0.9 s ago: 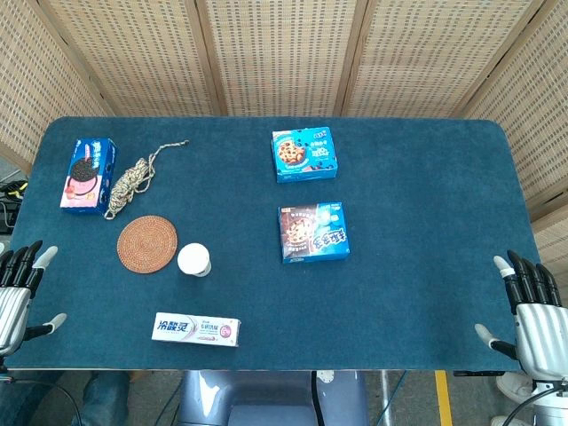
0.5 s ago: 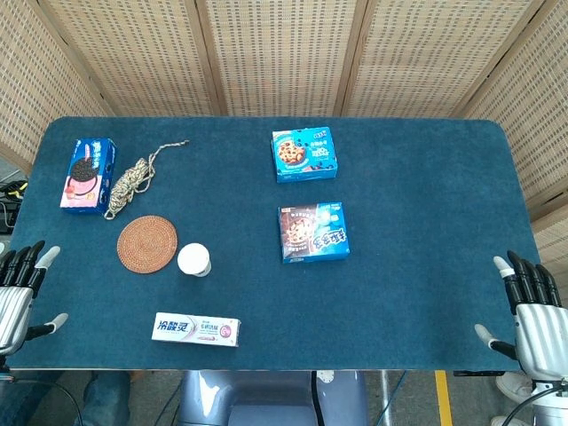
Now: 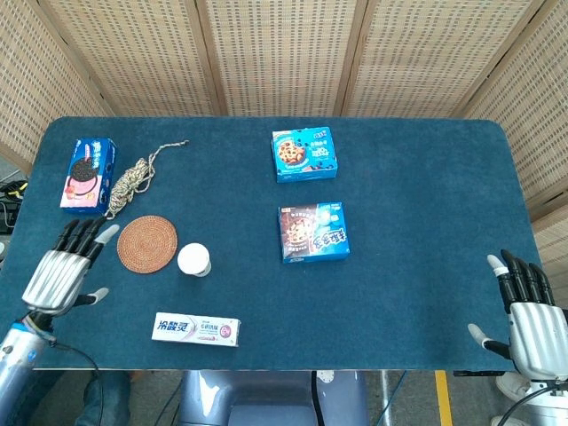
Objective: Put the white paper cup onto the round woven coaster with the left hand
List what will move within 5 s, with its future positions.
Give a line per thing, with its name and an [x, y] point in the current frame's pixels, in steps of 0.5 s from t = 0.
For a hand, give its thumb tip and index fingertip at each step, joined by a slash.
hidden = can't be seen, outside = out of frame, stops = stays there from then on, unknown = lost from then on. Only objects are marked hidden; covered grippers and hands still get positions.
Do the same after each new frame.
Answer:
white paper cup: [194, 260] [194, 260] [194, 260] [193, 263] [182, 252] [149, 240] [128, 242] [132, 235] stops
left robot hand: [106, 290]/[117, 227] [159, 279]/[186, 226] [182, 279]/[212, 229] [184, 282]/[211, 243] [176, 270]/[196, 232] [148, 258]/[160, 218] [128, 258]/[135, 221] [133, 251]/[141, 211] [132, 250]/[139, 193] [109, 250]/[108, 188] [76, 275]/[64, 209]

